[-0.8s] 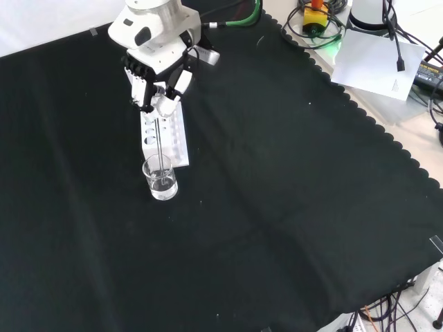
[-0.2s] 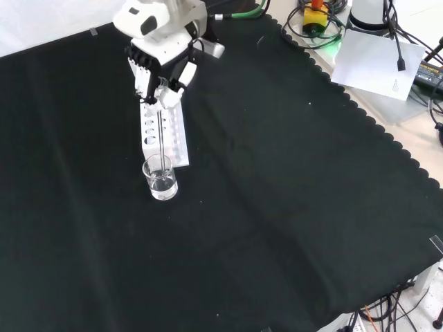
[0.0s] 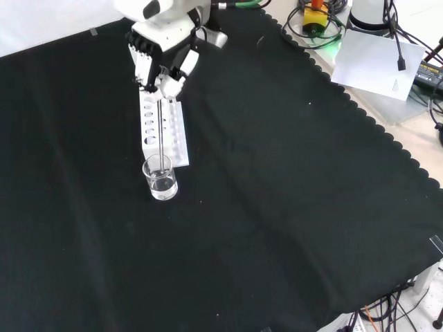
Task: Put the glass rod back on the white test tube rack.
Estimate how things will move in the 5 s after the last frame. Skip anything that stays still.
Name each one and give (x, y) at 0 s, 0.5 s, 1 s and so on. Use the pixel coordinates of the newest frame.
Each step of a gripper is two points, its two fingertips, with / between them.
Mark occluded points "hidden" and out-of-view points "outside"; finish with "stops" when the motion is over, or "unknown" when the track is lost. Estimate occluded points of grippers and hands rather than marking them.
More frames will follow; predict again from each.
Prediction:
clear glass rod: (161, 129) (152, 100) (144, 72) (141, 51) (142, 41) (141, 47) (141, 55) (144, 71) (147, 82) (148, 87) (149, 89)
black and white padded gripper: (154, 96)/(165, 93) (145, 62)/(157, 61) (137, 33)/(149, 32) (133, 11)/(145, 11) (133, 0)/(145, 1) (132, 7)/(144, 8) (131, 16)/(143, 16) (134, 33)/(145, 33) (137, 47)/(148, 47) (138, 53)/(148, 52) (140, 57)/(150, 55)

